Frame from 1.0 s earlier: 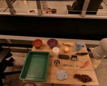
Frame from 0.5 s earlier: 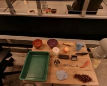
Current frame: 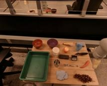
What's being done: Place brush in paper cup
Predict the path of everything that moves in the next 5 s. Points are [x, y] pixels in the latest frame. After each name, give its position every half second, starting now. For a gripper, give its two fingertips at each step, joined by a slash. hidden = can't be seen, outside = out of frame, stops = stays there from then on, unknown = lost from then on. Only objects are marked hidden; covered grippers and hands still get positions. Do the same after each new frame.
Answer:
robot's right gripper: [94, 65]/[90, 49] [94, 65]/[90, 49] [94, 65]/[90, 49] [93, 65]/[90, 50] [93, 68]/[89, 55] [92, 70]/[88, 57] [91, 72]/[86, 59] [90, 70]/[87, 57] [87, 65]/[84, 54] [86, 60]/[84, 50] [86, 57]/[85, 47]

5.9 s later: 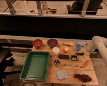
black-handled brush: [81, 54] [81, 54] [81, 54] [81, 54] [81, 54] [81, 54] [82, 54] [82, 54] [81, 53] [81, 52] [82, 50]
small black square clock: [74, 58] [74, 58] [74, 58] [74, 58] [74, 58] [74, 58] [74, 58] [73, 57] [71, 54] [71, 56] [75, 57]
robot's right gripper: [84, 56]/[83, 47] [84, 56]/[84, 48] [85, 57]/[85, 48] [84, 57]/[84, 49] [84, 56]/[84, 49] [85, 55]/[85, 50] [85, 56]/[85, 51] [85, 55]/[85, 52] [85, 53]/[85, 53] [85, 51]/[85, 50] [86, 48]/[86, 47]

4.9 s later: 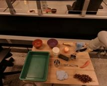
black-handled brush: [82, 50] [84, 49] [82, 49] [81, 48] [78, 47] [77, 47] [74, 48] [71, 48] [68, 47] [64, 46] [61, 45]
small black square clock: [73, 57] [81, 56] [78, 56] [76, 56] [73, 55] [74, 55] [70, 56] [67, 56] [64, 55] [61, 53] [59, 52]
robot's right gripper: [85, 49]/[85, 48] [86, 47]/[85, 46] [84, 47]/[84, 46] [83, 46]/[83, 45] [79, 45]/[79, 44] [79, 45]/[78, 45] [75, 46]/[75, 45] [72, 46]/[72, 45] [69, 45]/[69, 44] [66, 44]/[65, 43] [63, 43]/[62, 42]

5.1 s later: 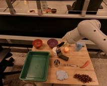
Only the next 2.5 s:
black-handled brush: [61, 45] [59, 43] [57, 42] [57, 40] [56, 39] [56, 38]
small black square clock: [59, 52] [57, 51] [55, 50] [55, 49] [54, 48] [54, 48]
robot's right gripper: [62, 43]/[62, 42] [60, 42]/[59, 41] [58, 40]/[58, 40] [57, 39]/[56, 38] [56, 38]/[55, 37] [56, 37]/[55, 37]

